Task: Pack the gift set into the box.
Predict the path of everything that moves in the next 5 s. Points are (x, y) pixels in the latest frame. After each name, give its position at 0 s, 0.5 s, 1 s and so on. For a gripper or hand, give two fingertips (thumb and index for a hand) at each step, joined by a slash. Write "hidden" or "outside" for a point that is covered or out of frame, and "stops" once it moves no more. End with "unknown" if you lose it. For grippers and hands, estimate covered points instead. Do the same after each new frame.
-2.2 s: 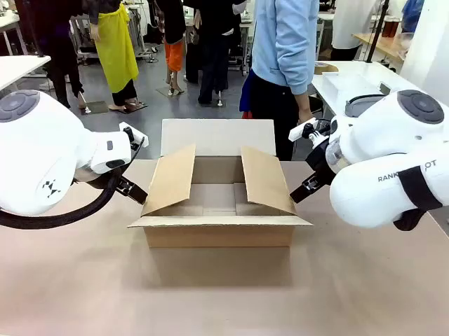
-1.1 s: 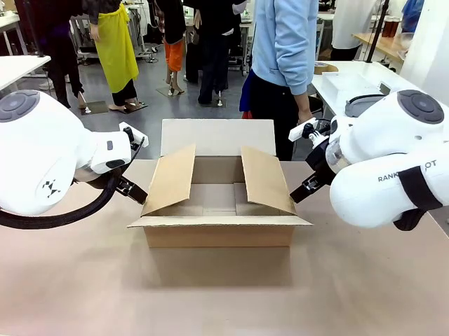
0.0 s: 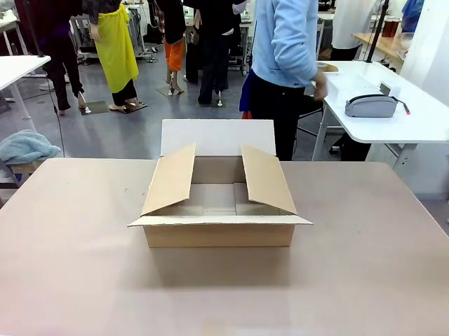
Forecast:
gray zipper pouch: (371, 106) (371, 106) (372, 105) (357, 76) (344, 79) hidden hidden hidden hidden hidden hidden
hand on the left: (325, 94)/(319, 100) (386, 97)/(401, 94) (380, 103)/(397, 103) (362, 69)/(369, 70) (344, 75)/(349, 74) outside (386, 99)/(397, 97) (384, 88)/(394, 86) (368, 82)/(376, 82) (369, 84)/(377, 86) (384, 84)/(393, 88)
robot's left gripper: outside outside outside (81, 165)/(63, 169) (46, 152)/(33, 163) (163, 145)/(131, 154) (192, 166)/(157, 170) (194, 166)/(158, 169) (202, 167)/(167, 170) (199, 172)/(164, 171) (191, 169)/(156, 167)
robot's right gripper: (432, 163)/(425, 142) outside outside (328, 155)/(316, 153) (326, 153)/(316, 153) (267, 131)/(261, 146) (274, 136)/(278, 152) (277, 148)/(281, 164) stops

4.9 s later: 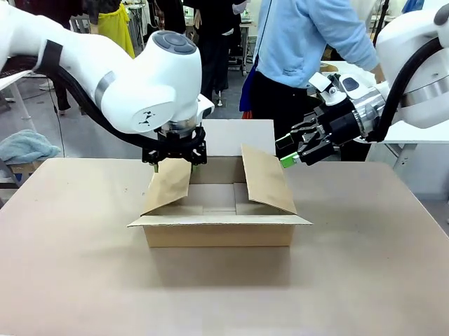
hand on the left: (384, 85)/(393, 90) (384, 80)/(393, 82) (372, 78)/(378, 74) (369, 85)/(376, 84) (375, 81)/(383, 81) outside outside outside outside outside outside
robot's left gripper: (194, 172)/(160, 170) (176, 151)/(140, 150) (138, 154)/(103, 160) (116, 176)/(88, 187) (119, 181)/(95, 194) stops
robot's right gripper: (277, 147)/(282, 163) (277, 147)/(282, 163) (278, 147)/(282, 162) (277, 147)/(282, 163) (277, 149)/(280, 164) (273, 146)/(258, 158) (289, 158)/(264, 167) (271, 158)/(236, 159) (258, 166)/(225, 173) (277, 158)/(245, 164) (308, 144)/(274, 147)

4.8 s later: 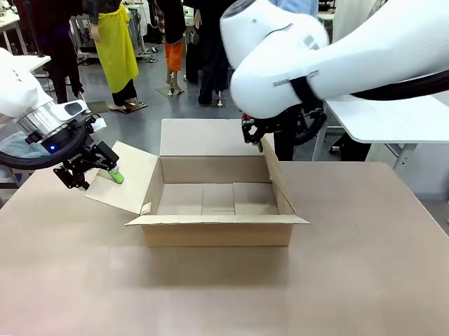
gray zipper pouch: hidden hidden (329, 68) (310, 79) (305, 91) (292, 84) (261, 76) (237, 97) (225, 137) (212, 177) (210, 185)
white plastic basket: (346, 87) (344, 79) (338, 75) (318, 88) (311, 101) (299, 94) (266, 88) (241, 110) (230, 148) (220, 186) (217, 193)
white digital clock: hidden hidden (333, 77) (310, 91) (302, 103) (282, 95) (244, 84) (218, 107) (207, 151) (196, 195) (194, 204)
pen with red tip: hidden hidden hidden hidden (326, 111) (311, 102) (276, 98) (252, 121) (241, 161) (231, 201) (229, 209)
hand on the left: outside outside (321, 72)/(323, 80) (290, 80)/(293, 90) (279, 87)/(281, 101) (261, 76)/(259, 89) (225, 63)/(217, 71) (203, 69)/(193, 76) (197, 88)/(190, 98) (190, 107)/(186, 120) outside
hand on the right: outside outside (338, 57)/(349, 64) (336, 70)/(344, 79) (339, 80)/(344, 88) (336, 76)/(337, 86) (318, 72)/(315, 83) (302, 81)/(294, 92) (292, 95)/(282, 107) (281, 109)/(270, 123) (277, 144)/(276, 153)
robot's right gripper: (295, 145)/(262, 151) (328, 155)/(294, 151) (341, 173)/(311, 162) (343, 167)/(312, 157) stops

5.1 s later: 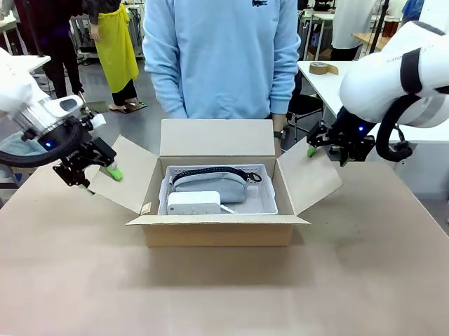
cardboard box: (217, 192) (215, 191) (215, 191) (215, 191) (215, 191) (216, 195) (217, 199) (217, 202) (216, 203) (215, 205) (219, 209)
hand on the left: outside outside outside outside (97, 132)/(114, 148) (106, 151)/(122, 167) (117, 174)/(132, 191) (152, 196)/(157, 210) (199, 202)/(192, 222) (204, 190)/(198, 225) (202, 181)/(186, 208)
hand on the right: (276, 153)/(278, 160) (276, 154)/(277, 162) (278, 154)/(277, 162) (278, 152)/(276, 161) (281, 133)/(275, 149) (276, 141)/(278, 156) (269, 157)/(282, 168) (266, 166)/(271, 171) (255, 167)/(251, 165) (238, 167)/(253, 168) (244, 167)/(261, 173)
robot's left gripper: (118, 179)/(94, 192) outside/(23, 156) (11, 130)/(45, 163) (5, 128)/(41, 160) stops
robot's right gripper: (339, 164)/(309, 154) (359, 127)/(351, 100) (401, 149)/(413, 114) (396, 137)/(408, 102) stops

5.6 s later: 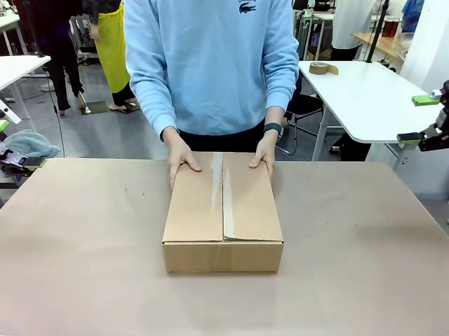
hand on the left: (201, 170)/(173, 189) (201, 170)/(173, 189) (201, 170)/(173, 189) (201, 170)/(173, 189) (201, 170)/(173, 189) (201, 170)/(173, 189) (201, 170)/(173, 189) (202, 170)/(173, 189) (202, 168)/(174, 186) (206, 162)/(183, 176) (228, 153)/(218, 158)
hand on the right: (251, 166)/(270, 181) (251, 166)/(270, 181) (251, 166)/(270, 181) (251, 166)/(270, 181) (252, 166)/(270, 181) (252, 166)/(270, 181) (252, 167)/(270, 181) (252, 167)/(270, 181) (252, 166)/(270, 179) (253, 163)/(269, 173) (263, 144)/(273, 150)
robot's left gripper: (5, 129)/(41, 161) (47, 135)/(82, 163) (162, 182)/(181, 179) (187, 172)/(202, 153) (192, 174)/(202, 144) (188, 187)/(195, 160) (187, 204)/(192, 179) (192, 209)/(198, 184) stops
robot's right gripper: (398, 138)/(410, 103) (334, 144)/(342, 117) (269, 182)/(276, 181) (255, 167)/(267, 182) (251, 165)/(260, 190) (248, 169)/(255, 194) (240, 182)/(245, 205) (255, 175)/(257, 196) (259, 175)/(262, 196) stops

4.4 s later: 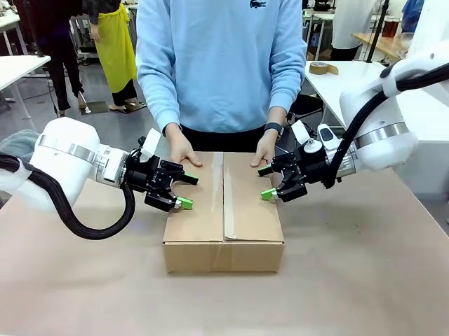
brown tape roll: (320, 68) (320, 68) (320, 68) (320, 68) (320, 71) (294, 82) (261, 93) (234, 106) (231, 121) (229, 127) (227, 129)
hand on the left: (201, 165)/(175, 181) (223, 150)/(213, 156) (246, 162)/(239, 167) (279, 127)/(272, 134) (305, 87)/(301, 96) (284, 82)/(280, 89) (251, 85)/(246, 91) (225, 111)/(220, 115) (225, 224)/(220, 230) (227, 257)/(220, 263) (225, 264)/(215, 276)
hand on the right: (253, 165)/(269, 176) (256, 152)/(265, 160) (293, 111)/(302, 113) (304, 76)/(315, 72) (317, 67)/(331, 61) (294, 71)/(306, 73) (262, 78)/(270, 89) (236, 86)/(241, 106) (230, 105)/(240, 124) (227, 114)/(238, 132) (225, 116)/(237, 134)

